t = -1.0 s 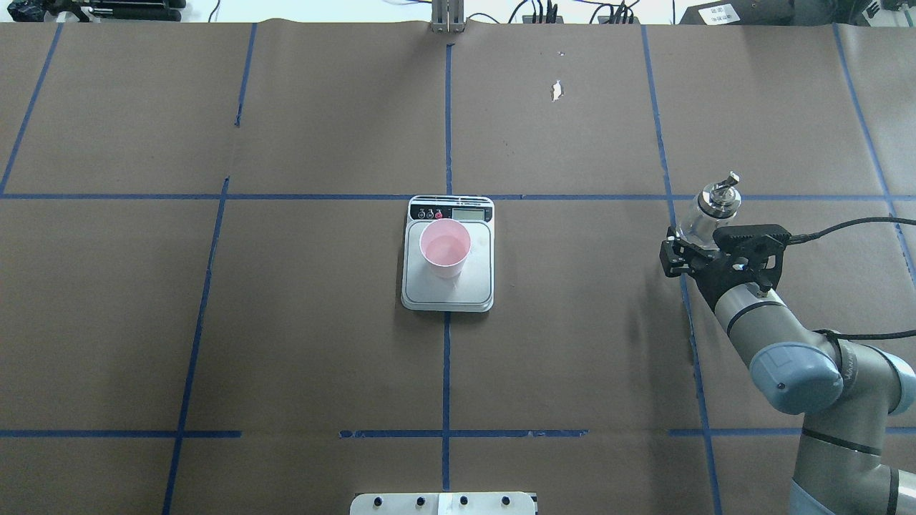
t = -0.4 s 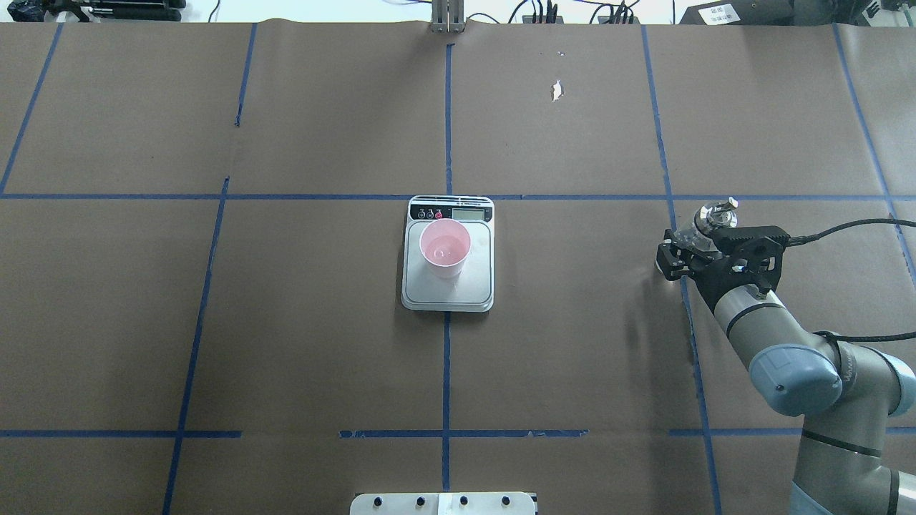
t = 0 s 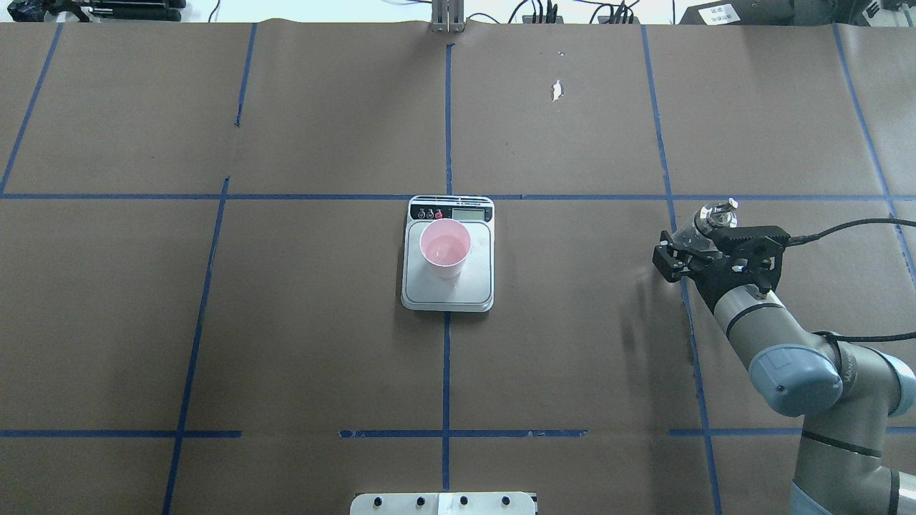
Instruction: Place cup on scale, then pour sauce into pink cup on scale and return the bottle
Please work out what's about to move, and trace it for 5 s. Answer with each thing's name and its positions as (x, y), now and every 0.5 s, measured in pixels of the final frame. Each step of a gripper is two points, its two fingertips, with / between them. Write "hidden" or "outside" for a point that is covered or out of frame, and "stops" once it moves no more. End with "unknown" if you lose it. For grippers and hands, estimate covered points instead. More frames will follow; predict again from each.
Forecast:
robot's right gripper: (663, 235)/(717, 232) (668, 251)/(722, 247) (689, 278)/(745, 271) (718, 301)/(777, 291) (743, 303)/(807, 294) (819, 275)/(881, 261) outside outside outside outside outside

